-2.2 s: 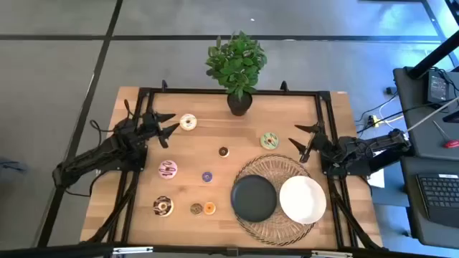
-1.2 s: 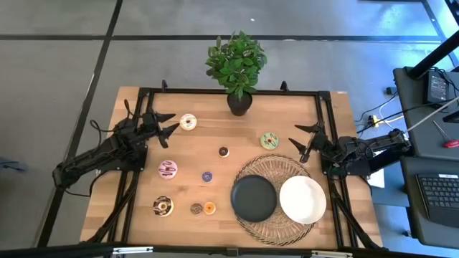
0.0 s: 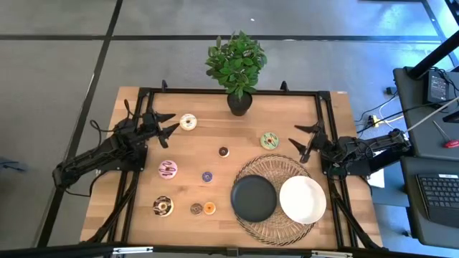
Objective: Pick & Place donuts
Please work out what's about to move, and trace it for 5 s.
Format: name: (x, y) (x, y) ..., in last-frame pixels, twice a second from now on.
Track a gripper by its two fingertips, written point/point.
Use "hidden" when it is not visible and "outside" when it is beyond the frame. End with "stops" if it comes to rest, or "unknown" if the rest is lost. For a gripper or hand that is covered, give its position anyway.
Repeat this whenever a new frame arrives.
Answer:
green frosted donut: (269, 140) (269, 140) (269, 140) (269, 140) (269, 140) (270, 140) (281, 157) (295, 180) (304, 189) stops
robot's right gripper: (289, 138)/(294, 126) (288, 144)/(291, 133) (289, 142)/(291, 131) (283, 131)/(290, 124) (271, 139)/(279, 132) (270, 140)/(274, 136) (285, 150)/(286, 149) (298, 182)/(298, 181) (304, 188)/(305, 187) (304, 188)/(310, 183) (297, 168)/(305, 161)

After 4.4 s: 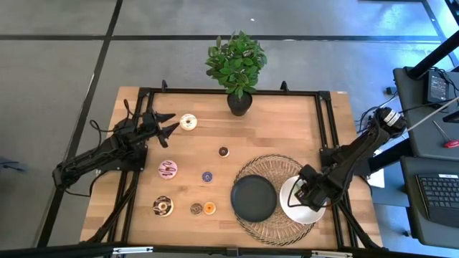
small chocolate donut: (224, 152) (224, 152) (224, 152) (224, 152) (224, 152) (226, 152) (229, 153) (230, 153) (232, 155) (238, 161) (244, 167)
robot's left gripper: (176, 115)/(180, 123) (176, 115)/(179, 122) (183, 125)/(183, 133) (210, 132)/(212, 141) (221, 139)/(223, 147) (220, 145)/(224, 153) (225, 145)/(229, 153) (225, 144)/(230, 151) (230, 143)/(235, 151) (231, 147)/(234, 151) (237, 152)/(237, 153)
robot's right gripper: (304, 188)/(308, 184) (300, 172)/(308, 165) (283, 163)/(288, 154) (265, 157)/(266, 147) (260, 131)/(262, 122) (260, 133)/(263, 124) (259, 138)/(262, 129) (261, 139)/(263, 130) (261, 139)/(263, 130) (261, 139)/(263, 130) (266, 141)/(267, 132)

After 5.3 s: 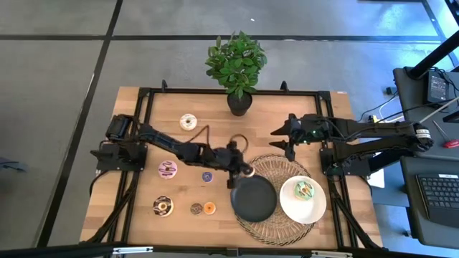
small chocolate donut: (248, 171) (249, 179) (251, 186) (252, 193) (252, 193) (252, 193) (252, 193) (252, 193) (252, 193) (252, 193) hidden
small blue donut: (207, 176) hidden hidden hidden hidden hidden hidden hidden (245, 193) (253, 200) (262, 199)
robot's left gripper: (251, 168)/(251, 168) (254, 183)/(254, 184) (256, 188)/(256, 190) (255, 189)/(255, 194) (235, 173)/(236, 180) (206, 167)/(210, 173) (204, 171)/(208, 175) (206, 172)/(208, 174) (244, 186)/(244, 187) (253, 198)/(253, 199) (263, 194)/(263, 195)

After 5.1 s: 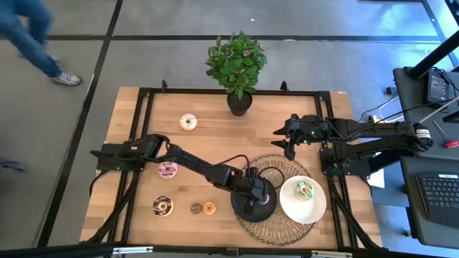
robot's left gripper: (264, 195)/(264, 196) (265, 203)/(265, 203) (265, 200)/(265, 201) (263, 197)/(263, 200) (254, 189)/(254, 195) (217, 191)/(219, 197) (213, 202)/(214, 208) (210, 203)/(211, 207) (208, 198)/(209, 201) (212, 195)/(212, 196) (210, 198)/(211, 200)

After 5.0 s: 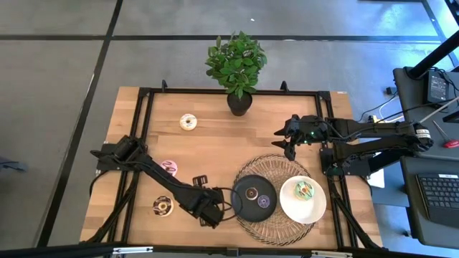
robot's left gripper: (210, 198)/(211, 200) (209, 198)/(212, 206) (208, 201)/(210, 207) (208, 205)/(208, 205) (239, 198)/(239, 198) (250, 199)/(250, 199) (254, 205)/(254, 205) (254, 203)/(254, 205) (253, 204)/(254, 206) (253, 200)/(253, 205) (231, 180)/(232, 186)

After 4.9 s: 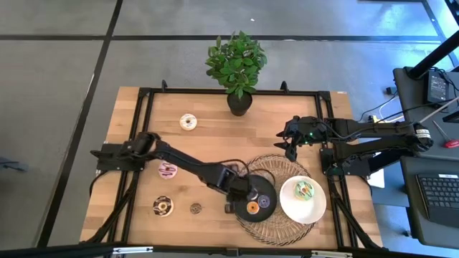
pink frosted donut: (168, 169) (168, 169) (168, 169) (167, 168) hidden hidden (235, 160) (235, 159) (237, 157) (238, 155) (239, 153)
robot's left gripper: (239, 188)/(239, 194) (195, 164)/(198, 169) (164, 161)/(169, 164) (161, 165)/(165, 167) (165, 168)/(165, 168) (208, 158)/(208, 158) (231, 154)/(231, 154) (233, 154)/(233, 154) (233, 152)/(233, 152) stops
robot's right gripper: (274, 145)/(276, 136) (274, 145)/(276, 136) (274, 144)/(276, 136) (274, 144)/(276, 136) (274, 144)/(276, 136) (263, 153)/(262, 142) (254, 171)/(254, 159) (248, 183)/(247, 172) (244, 170)/(246, 159) (237, 166)/(240, 158) (239, 162)/(240, 161)

